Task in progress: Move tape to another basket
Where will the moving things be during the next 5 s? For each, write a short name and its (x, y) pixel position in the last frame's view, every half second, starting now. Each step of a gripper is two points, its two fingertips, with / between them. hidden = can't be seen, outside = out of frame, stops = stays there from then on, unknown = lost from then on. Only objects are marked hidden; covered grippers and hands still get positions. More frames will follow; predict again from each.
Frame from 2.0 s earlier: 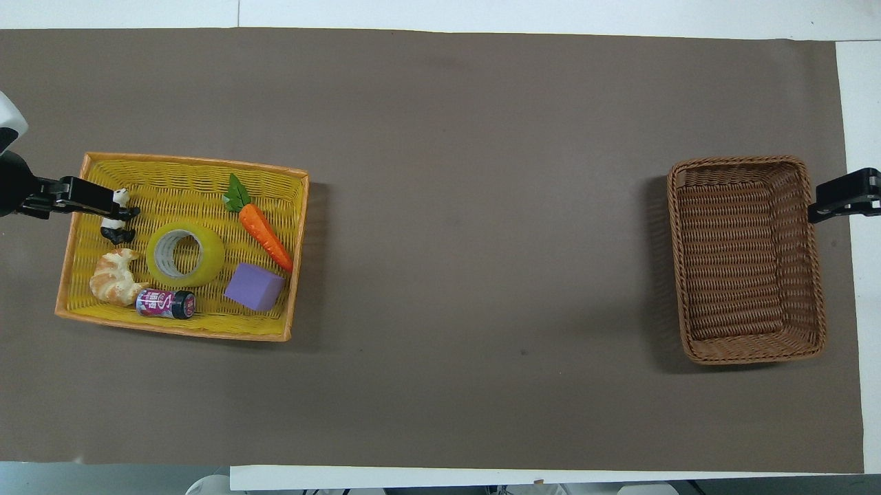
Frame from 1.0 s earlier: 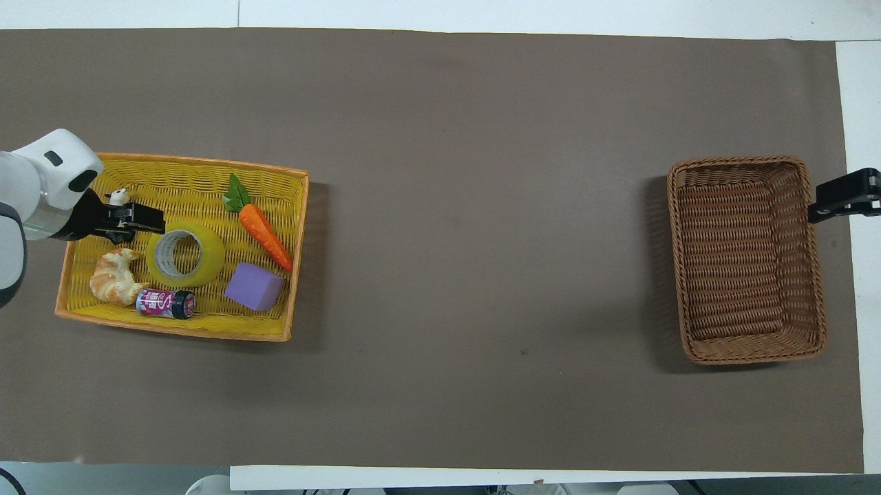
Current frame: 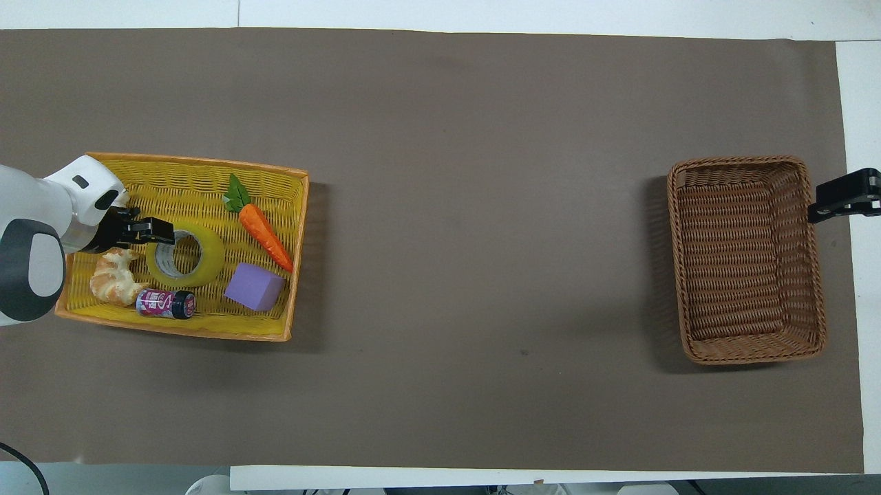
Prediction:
yellow tape roll: (186, 254) (186, 254) (185, 252) (226, 236) (341, 202) (431, 200) (446, 197) (442, 191) (434, 189) stops
robot's left gripper: (167, 236)/(124, 241) (173, 246)/(134, 250) (179, 254)/(147, 258) (154, 226)/(142, 227) (279, 188)/(268, 192) (435, 214)/(423, 217) (427, 204)/(414, 208) (412, 195)/(400, 200) stops
robot's right gripper: outside/(815, 215) outside/(815, 215) outside/(815, 215) outside/(815, 215) outside/(815, 215) outside/(815, 217) (844, 229)/(780, 230) (745, 209)/(708, 206) (627, 194)/(599, 185) (546, 203)/(510, 199) (511, 210)/(475, 204)

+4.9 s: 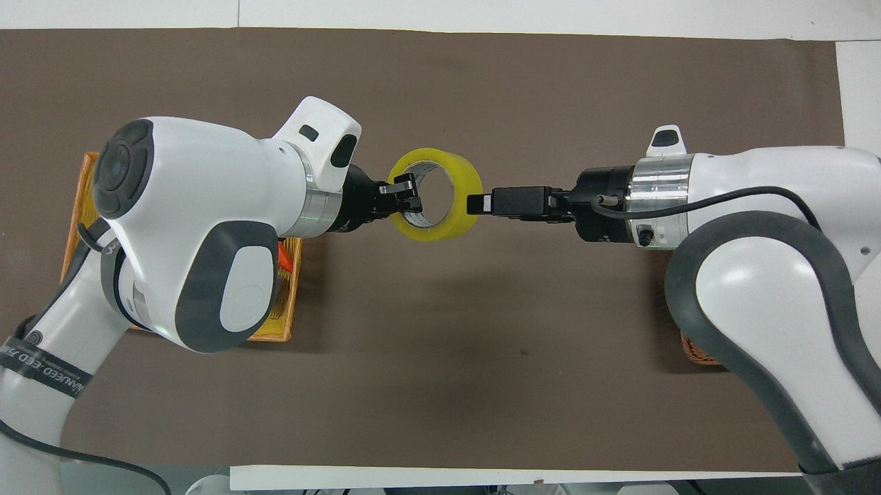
yellow tape roll: (435, 195) (434, 197) (434, 198) (433, 198) (433, 199) (432, 199) (432, 199) (432, 199) (441, 197) (542, 187) (668, 219)
robot's left gripper: (415, 201)/(403, 206) (414, 204)/(402, 208) (413, 204)/(401, 208) (413, 205)/(401, 210) (413, 206)/(401, 210) (413, 206)/(401, 210) (412, 206)/(400, 210) (412, 206)/(400, 210) (373, 167)/(323, 190) (177, 145)/(113, 166) (56, 143)/outside
robot's right gripper: (515, 210)/(479, 205) (504, 217)/(470, 205) (483, 224)/(446, 208) (486, 220)/(451, 204) (487, 215)/(454, 199) (485, 215)/(452, 200) (476, 211)/(453, 203) (476, 211)/(453, 203) (477, 210)/(456, 202) (572, 201)/(558, 189) (706, 237)/(701, 228)

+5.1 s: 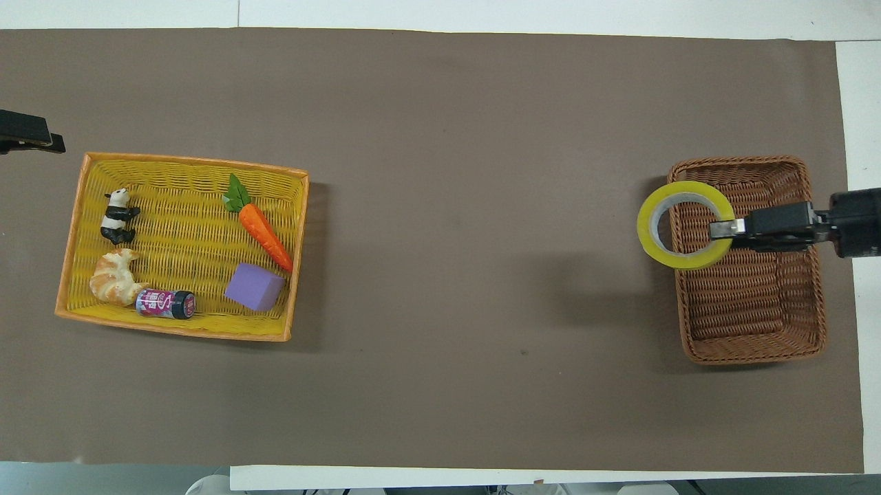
yellow tape roll: (686, 224) (744, 243) (745, 259) (739, 268) (733, 273) (727, 276) (731, 275) stops
robot's left gripper: (52, 143)/outside (48, 143)/outside (43, 186)/outside (57, 195)/outside stops
robot's right gripper: (721, 242)/(717, 234) (770, 252)/(768, 249) (777, 265)/(773, 263) (768, 274)/(765, 273) (760, 278)/(757, 279) (753, 281)/(750, 283) (760, 281)/(754, 285) (772, 274)/(764, 280) (788, 251)/(772, 265) (797, 235)/(765, 254) (863, 227)/(805, 243)

